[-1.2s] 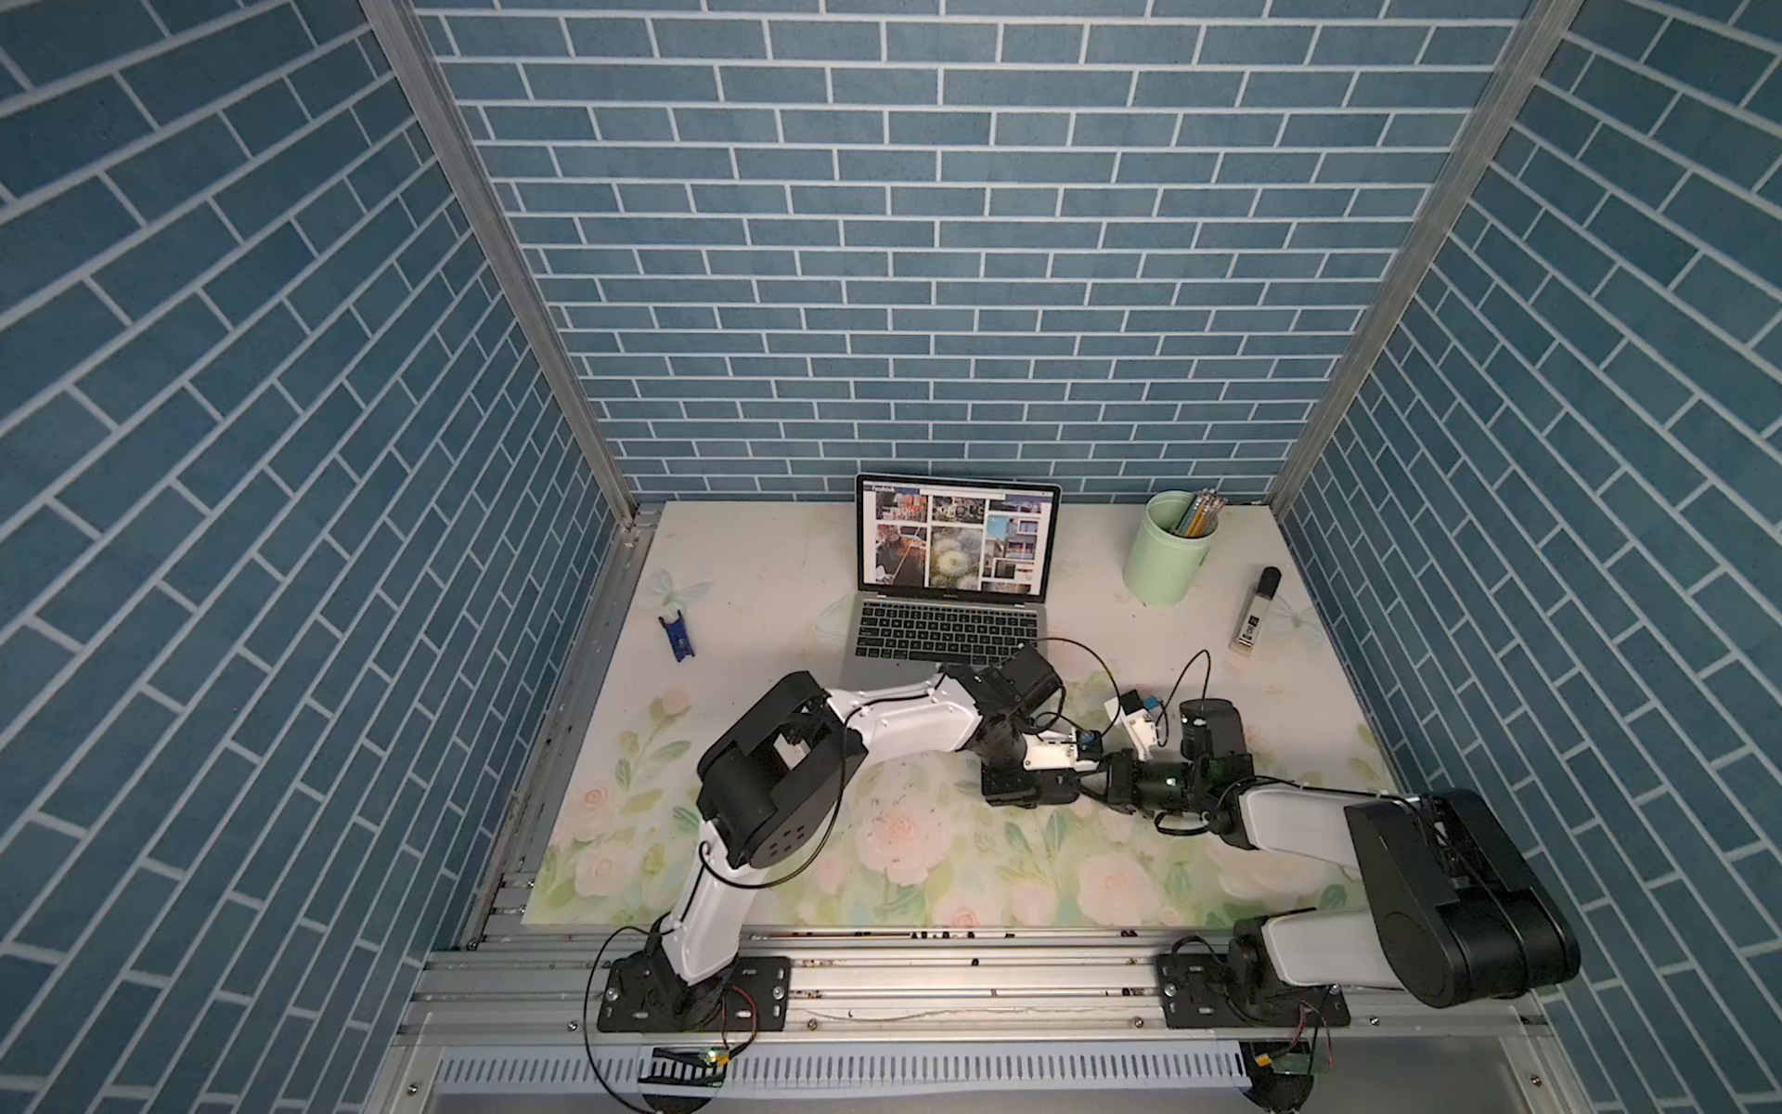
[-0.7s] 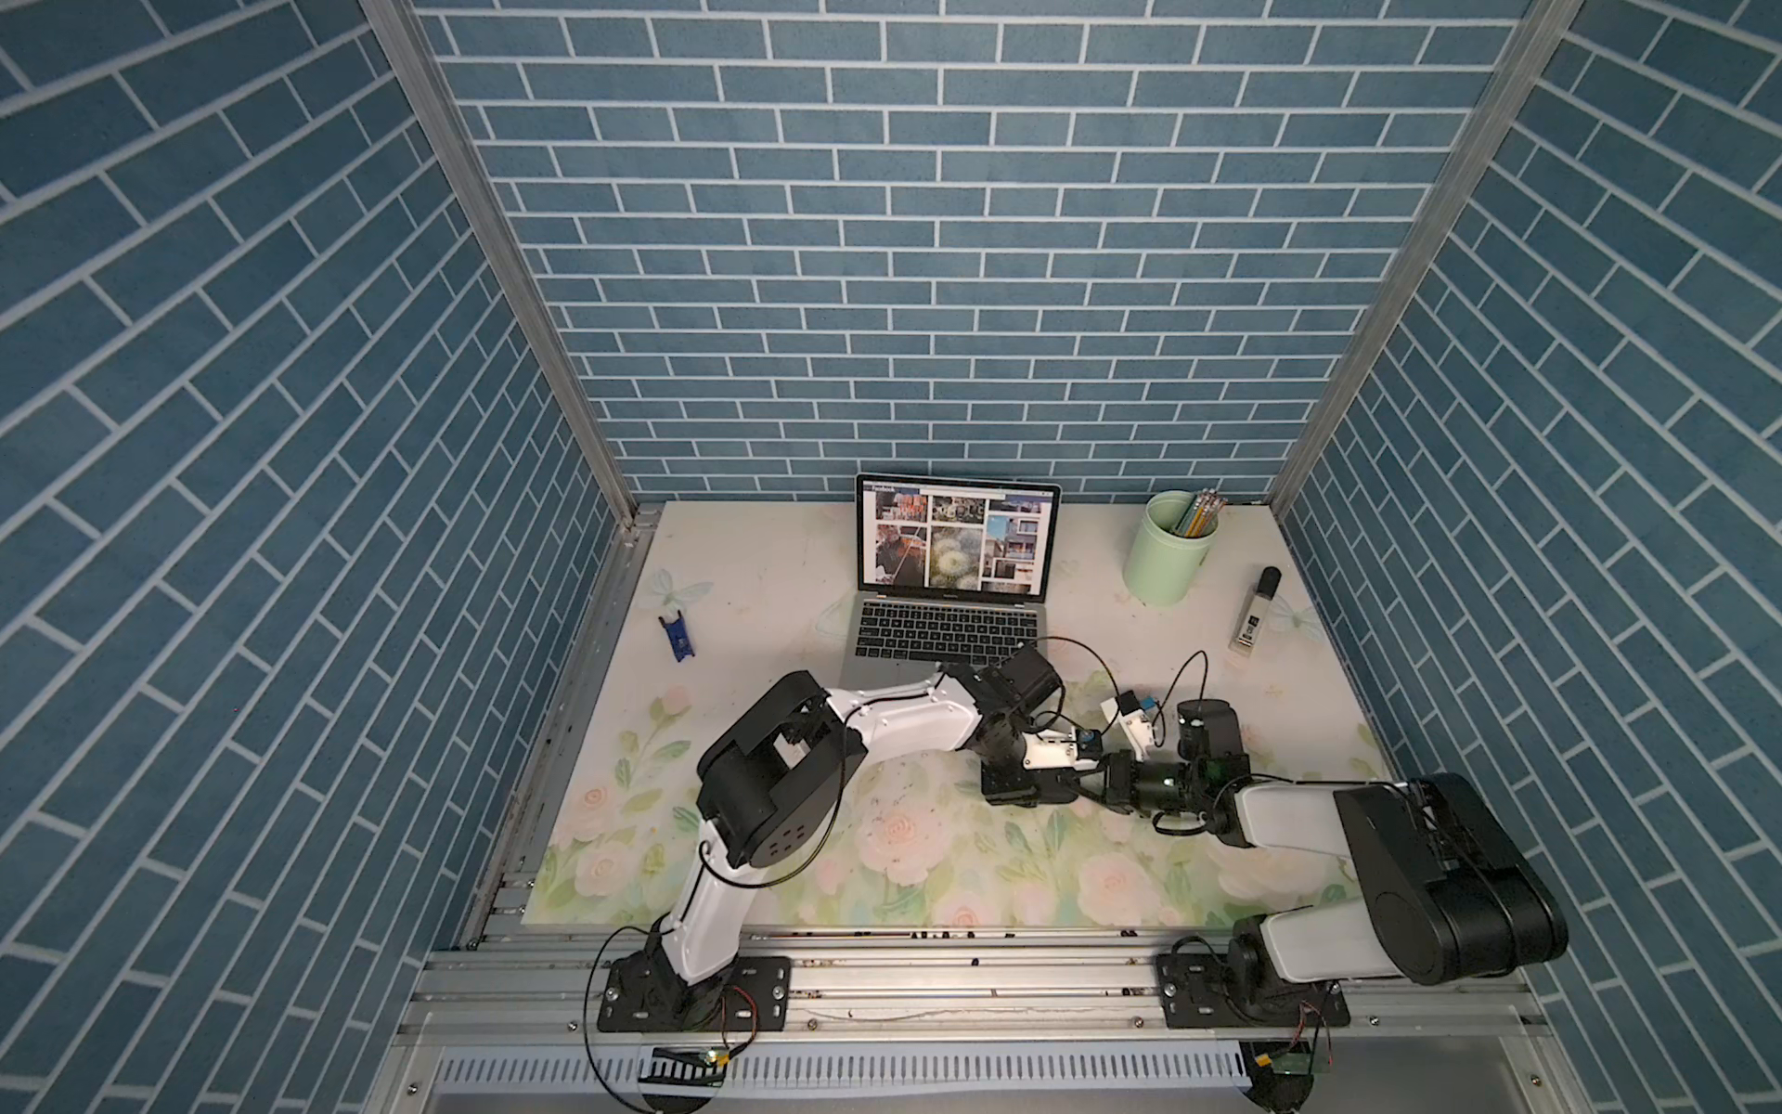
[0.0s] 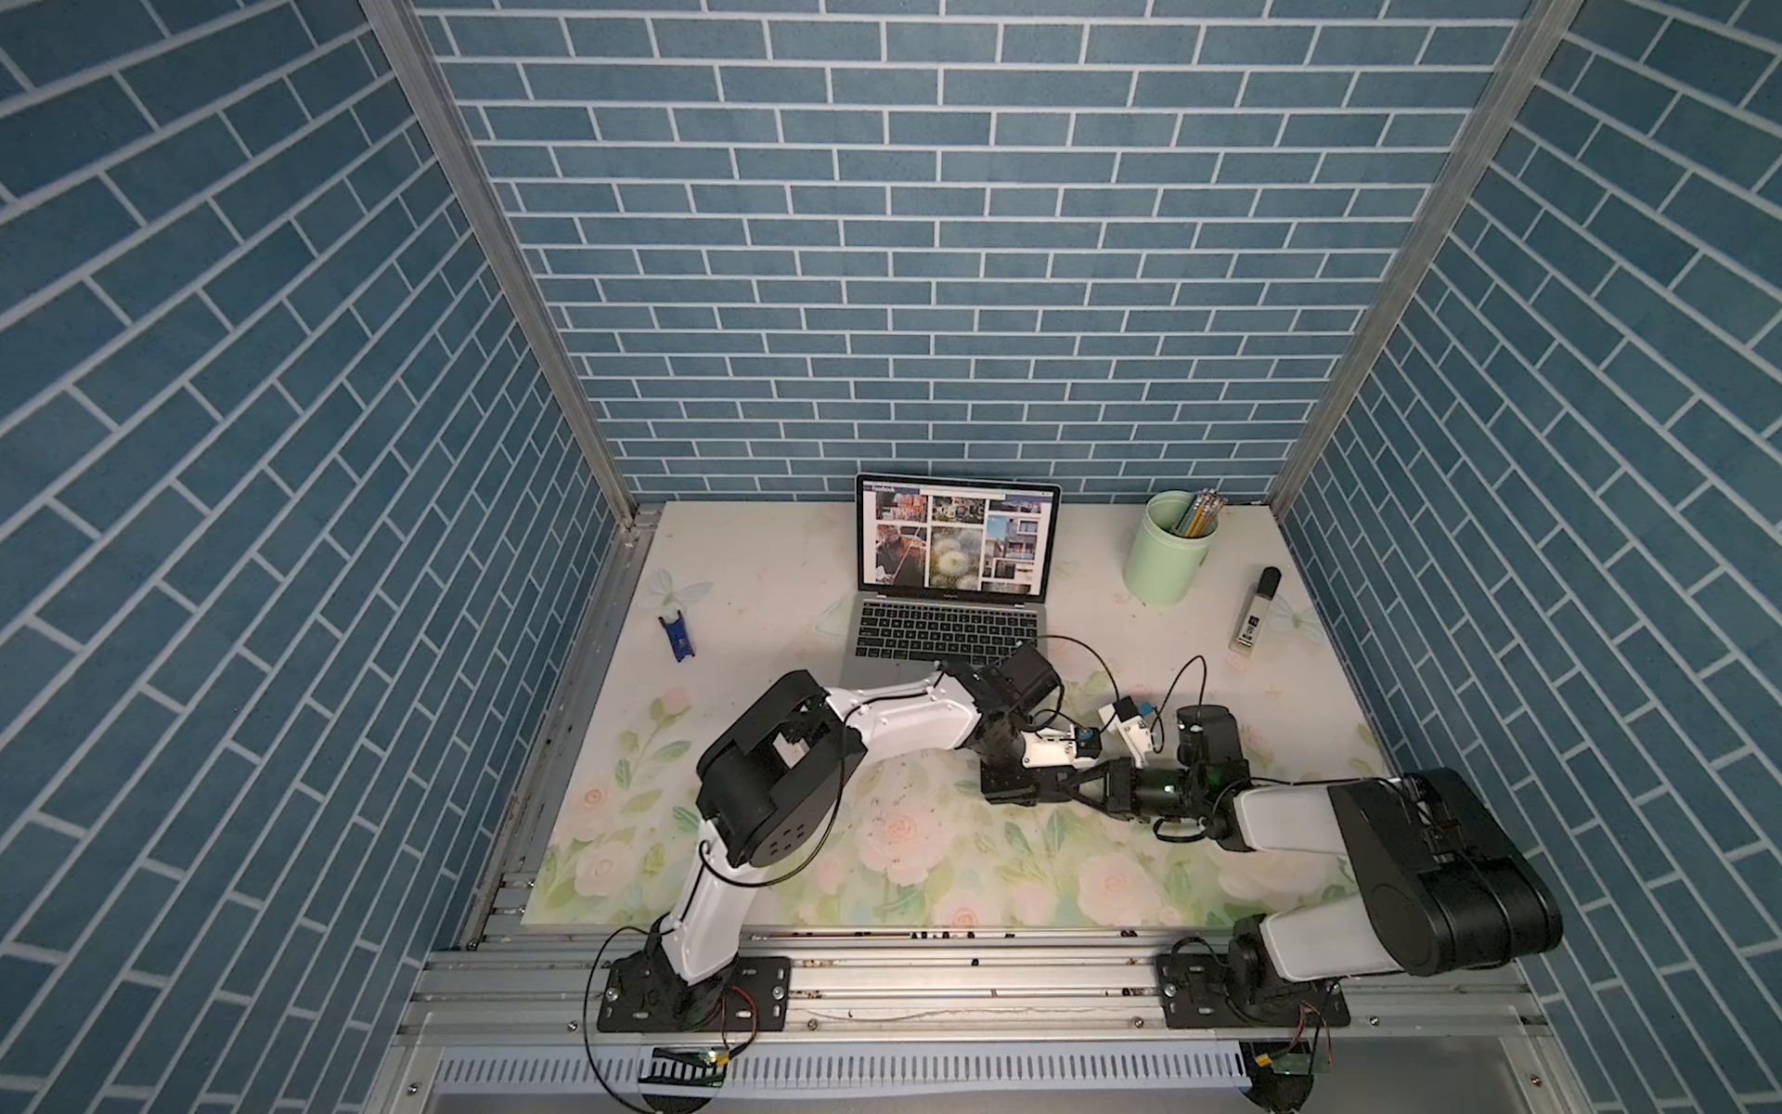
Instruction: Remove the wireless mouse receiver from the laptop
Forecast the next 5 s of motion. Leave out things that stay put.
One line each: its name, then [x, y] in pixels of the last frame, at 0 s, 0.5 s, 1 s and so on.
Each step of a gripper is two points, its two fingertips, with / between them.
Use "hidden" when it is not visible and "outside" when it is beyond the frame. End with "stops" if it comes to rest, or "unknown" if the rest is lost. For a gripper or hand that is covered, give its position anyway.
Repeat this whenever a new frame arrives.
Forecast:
black wireless mouse: [1036, 783] [1033, 780] [1033, 780] [1033, 780] [1033, 780] [1033, 779] [1030, 774] [1024, 760] [1032, 736] [1047, 726] [1058, 717]
robot's left gripper: [1027, 762]/[1030, 803] [1024, 760]/[1028, 801] [1024, 760]/[1028, 801] [1024, 761]/[1028, 801] [1024, 760]/[1028, 801] [1024, 760]/[1028, 800] [1023, 757]/[1027, 797] [1006, 750]/[1012, 789] [1018, 717]/[1026, 757] [1036, 712]/[1046, 750] [1050, 708]/[1060, 745]
robot's right gripper: [1062, 787]/[1062, 787] [1065, 768]/[1065, 768] [1062, 770]/[1062, 770] [1058, 769]/[1058, 769] [1057, 774]/[1057, 774] [1061, 769]/[1061, 769] [1133, 702]/[1148, 703] [1154, 706]/[1191, 672] [1127, 796]/[1134, 745] [1092, 774]/[1090, 726] [1074, 750]/[1073, 704]

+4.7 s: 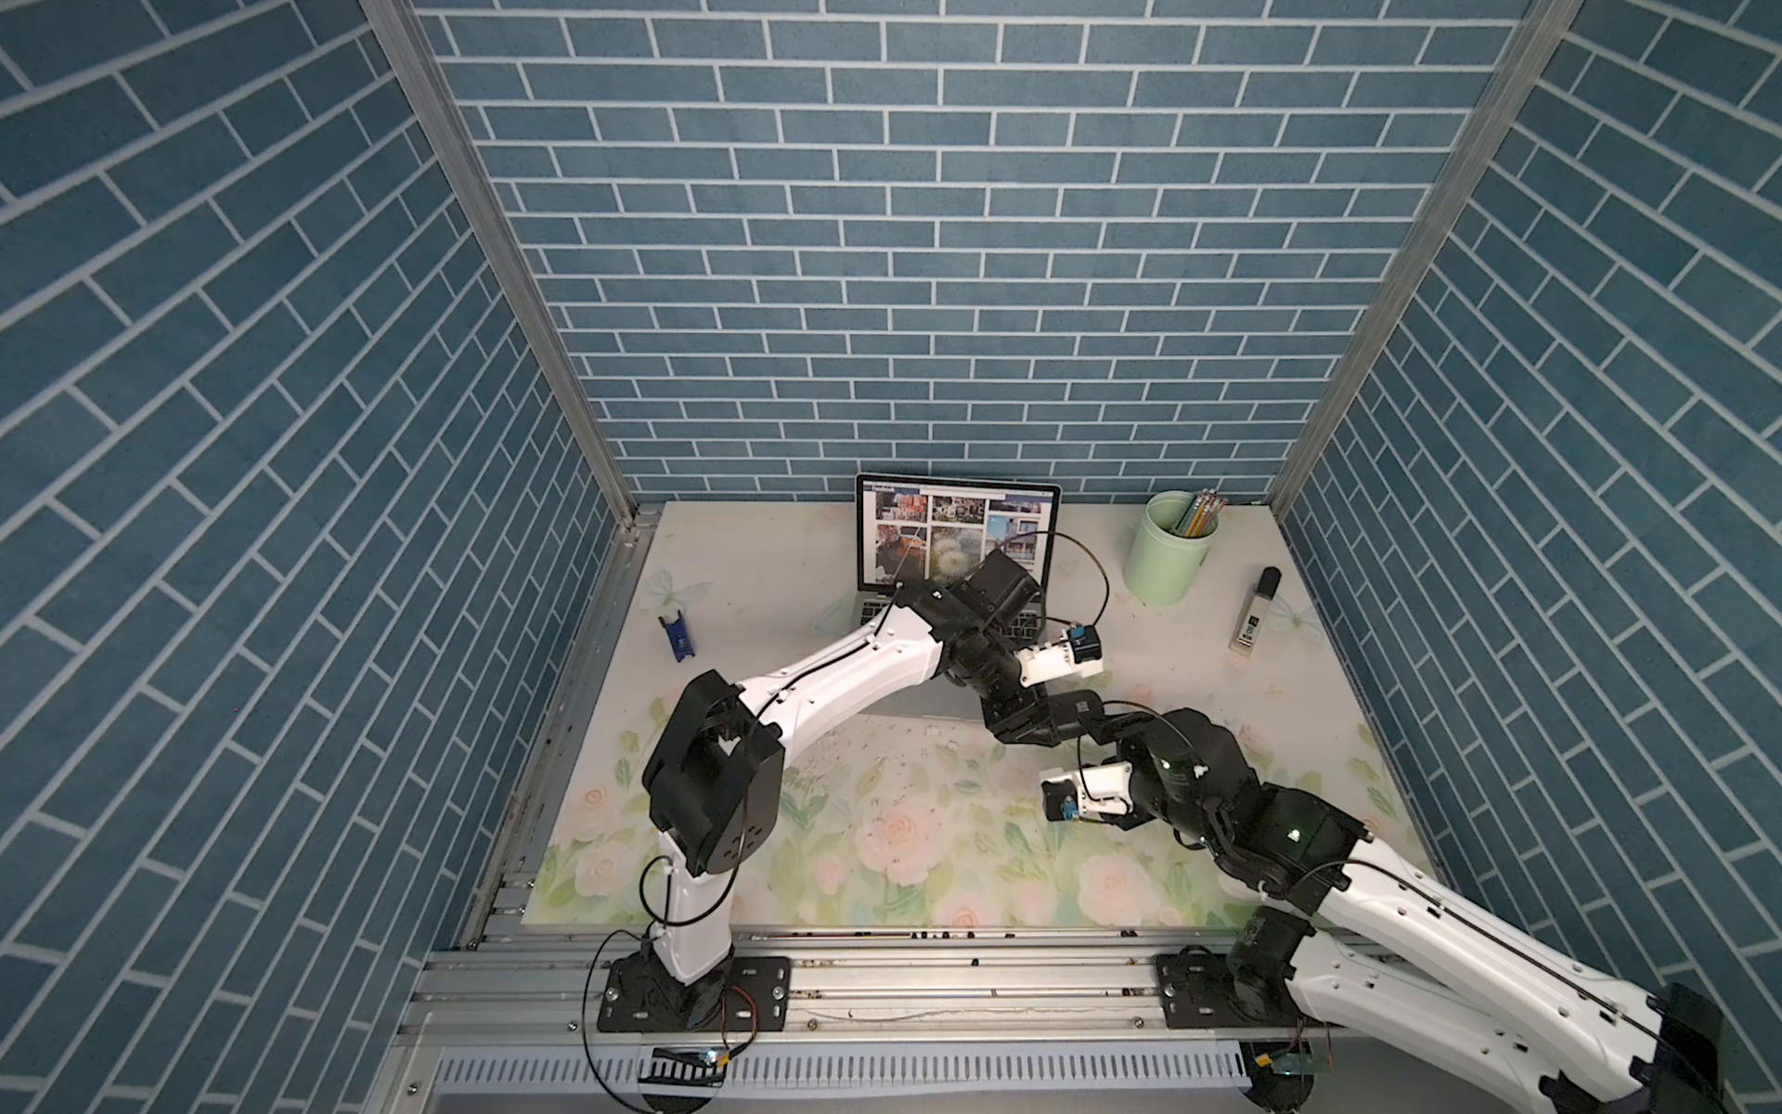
black wireless mouse: [1058, 716] [1058, 719] [1058, 722] [1061, 735] [1048, 733] [1063, 711] [1095, 720] stops
robot's left gripper: [1046, 705]/[1056, 742] [1051, 707]/[1061, 744] [1046, 707]/[1059, 745] [1036, 673]/[1051, 732] [922, 627]/[954, 677] [832, 542]/[900, 583] [782, 571]/[859, 598] [784, 574]/[861, 602] [793, 592]/[866, 621] [627, 622]/[709, 604] [663, 685]/[736, 670]
robot's right gripper: [1084, 766]/[1081, 719] [1070, 738]/[1071, 700] [1067, 728]/[1067, 708] [1070, 746]/[1070, 727] [1054, 739]/[1063, 721] [1073, 720]/[1084, 721] [1088, 732]/[1097, 736] [1095, 734]/[1105, 740] [1106, 715]/[1152, 730] [1208, 655]/[1283, 666] [1180, 642]/[1250, 645]

